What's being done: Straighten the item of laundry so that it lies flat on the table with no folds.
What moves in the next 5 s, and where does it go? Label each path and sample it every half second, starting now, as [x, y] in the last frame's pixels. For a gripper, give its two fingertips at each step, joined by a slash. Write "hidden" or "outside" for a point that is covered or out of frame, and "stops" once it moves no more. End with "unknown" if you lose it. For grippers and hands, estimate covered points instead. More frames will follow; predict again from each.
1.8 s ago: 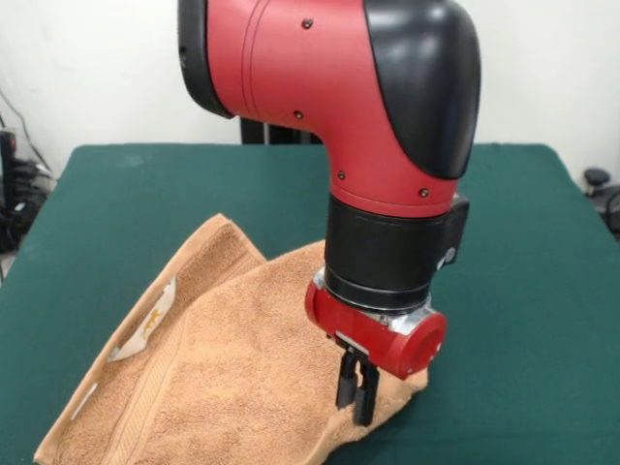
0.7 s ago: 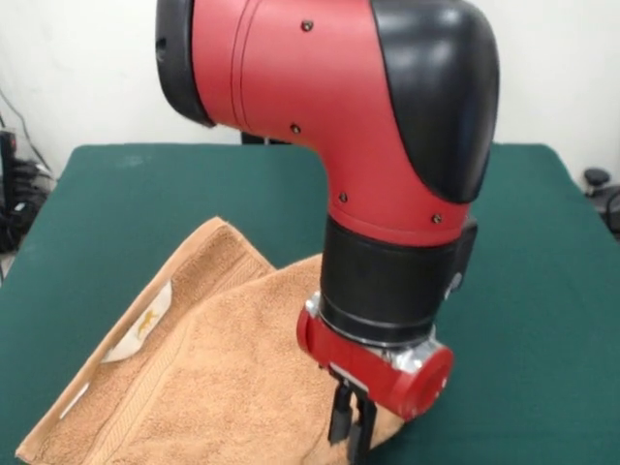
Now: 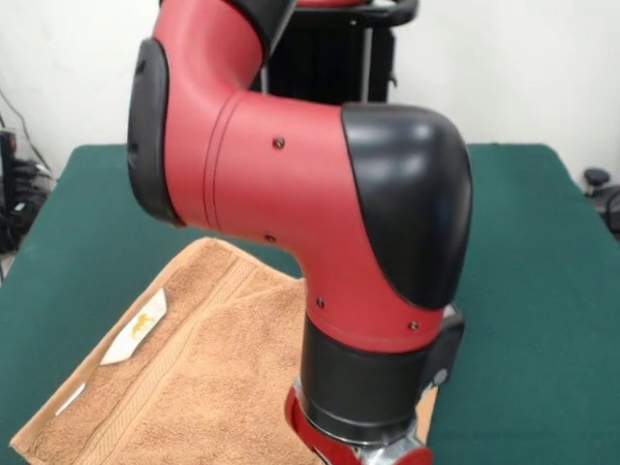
orange towel: [232, 396] [243, 407] [248, 411] [249, 411] [251, 412] [253, 414] [254, 415] stops

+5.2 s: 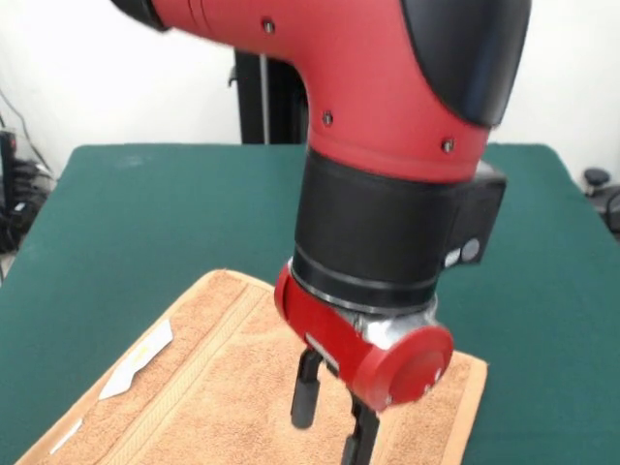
gripper: outside/[304, 440] [317, 380]/[287, 340] [258, 299]/[236, 267] [197, 306]/[180, 276] [205, 322]/[186, 291] [200, 321]/[179, 290] [202, 335]/[180, 304] [213, 365]/[191, 333] [229, 395]/[207, 365] [204, 396]/[183, 368] [207, 398]/[186, 371]

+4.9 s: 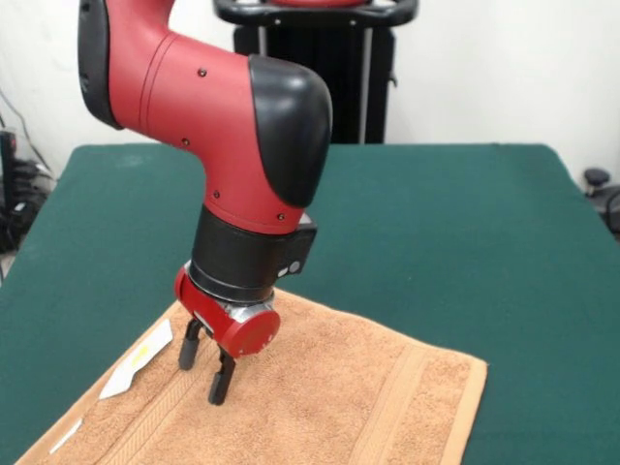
orange towel: [258, 417] [258, 417] [258, 414] [260, 411] [261, 408] [261, 406] [263, 402] [269, 386] [272, 366] [274, 345] [275, 327]
gripper: [209, 396]/[188, 369] [207, 398]/[187, 372] [214, 383]/[194, 359] [235, 357]/[217, 334] [241, 346]/[223, 324] [246, 341]/[228, 319] [253, 336]/[235, 315] [263, 321]/[245, 302] [285, 286]/[269, 269] [285, 268]/[271, 253] [298, 239]/[284, 225]

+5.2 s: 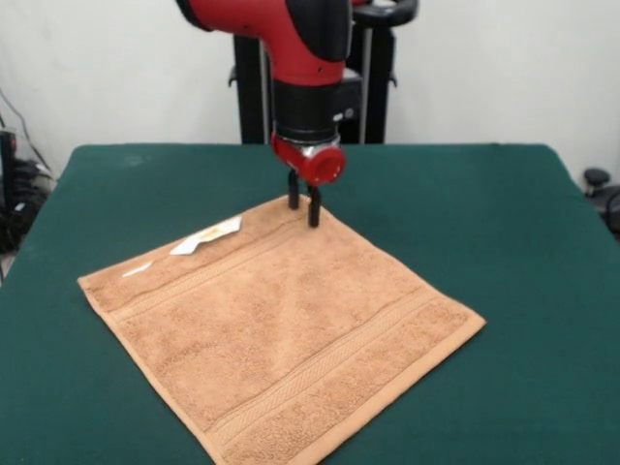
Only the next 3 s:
gripper: [309, 222]/[295, 208] [329, 186]/[315, 172] [331, 180]/[317, 165] [265, 207]/[249, 191] [141, 209]/[129, 189] [15, 215]/[6, 192] outside

